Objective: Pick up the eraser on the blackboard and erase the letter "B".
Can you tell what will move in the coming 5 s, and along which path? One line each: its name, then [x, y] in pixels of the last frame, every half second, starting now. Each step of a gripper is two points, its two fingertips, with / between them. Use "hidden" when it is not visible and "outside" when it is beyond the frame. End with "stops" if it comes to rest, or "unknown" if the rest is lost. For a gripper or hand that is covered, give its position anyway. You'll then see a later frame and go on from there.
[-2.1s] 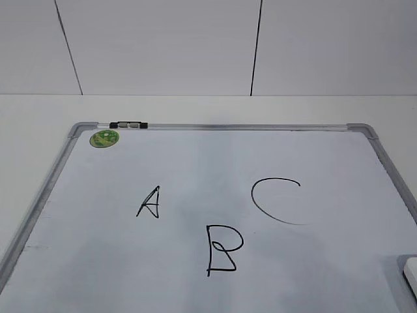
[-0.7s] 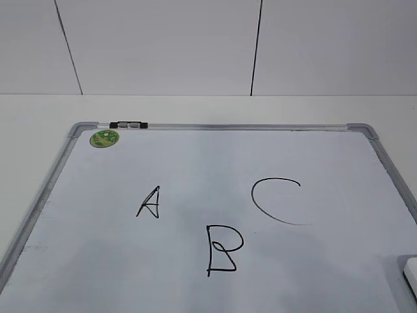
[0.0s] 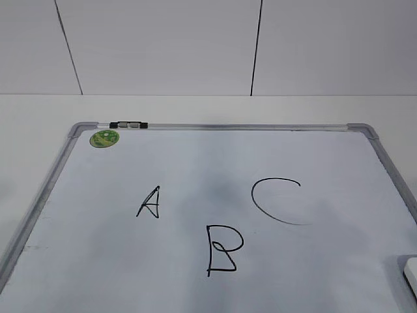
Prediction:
robot's left gripper: outside outside outside/[11, 185] [4, 196]/[33, 195] [24, 182]/[49, 181] [34, 195]/[56, 194] [36, 196]/[54, 195] [39, 203]/[56, 202] [44, 204]/[52, 203] stops

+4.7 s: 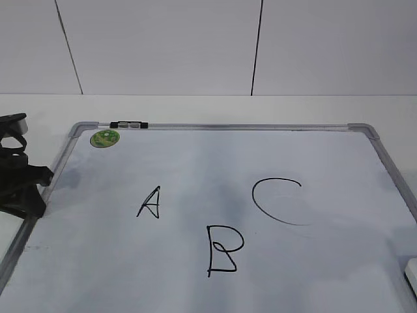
white eraser: [412, 278] [412, 278] [412, 278] [412, 278] [412, 278] [412, 278] [413, 279] [414, 280] [413, 276] [406, 268] [357, 246]
robot's right gripper: outside outside outside outside outside outside outside outside outside [412, 285]/outside [341, 243]/[379, 235]

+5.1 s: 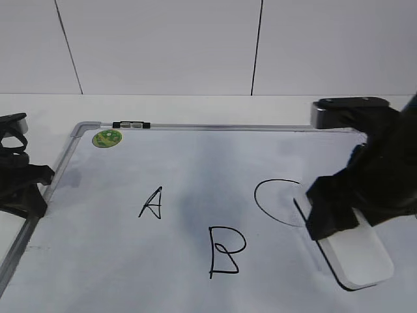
white eraser: [343, 240] [270, 247] [261, 249] [259, 243] [245, 249] [216, 267] [233, 251] [251, 236] [256, 230] [256, 229] [259, 226]
robot's right gripper: [317, 236]/[355, 226] [242, 244]/[277, 226] [236, 252]/[266, 231] [236, 246]/[265, 225] [222, 254]/[249, 228] [188, 289]/[218, 256] [209, 259]/[237, 231] [234, 233]/[262, 210] [199, 266]/[229, 239] [203, 262]/[233, 236] [240, 226]/[268, 205]

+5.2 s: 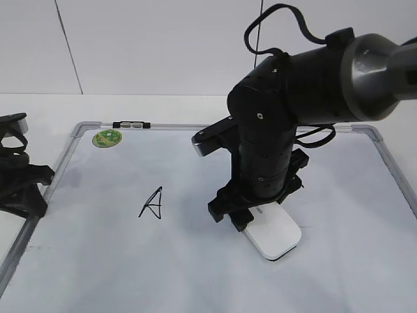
white eraser: [263, 223] [243, 242] [237, 253] [285, 209] [349, 184] [397, 182] [398, 185] [398, 193] [400, 195] [397, 196] [396, 198]
robot's right gripper: [242, 224]/[270, 203] [219, 246]/[248, 222] [211, 256]/[242, 232] [257, 202]/[292, 188] [324, 176]/[363, 171] [384, 180]/outside [378, 186]/[415, 183] [383, 190]/outside [385, 193]/outside [380, 195]/[415, 192] [378, 195]/[416, 191]

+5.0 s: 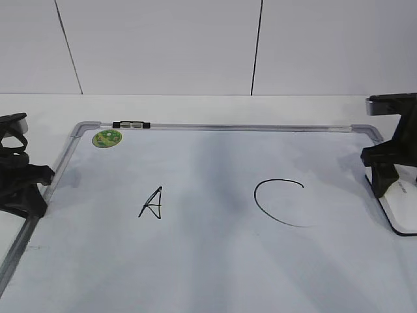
robot's left gripper: [46, 204]/[52, 203] [46, 204]/[52, 203] [26, 202]/[59, 202] [30, 140]/[65, 140] [8, 64]/[45, 64] outside outside stops
robot's right gripper: [378, 195]/[416, 191] [378, 195]/outside [377, 195]/[416, 191] [379, 155]/outside [406, 71]/outside outside outside stops

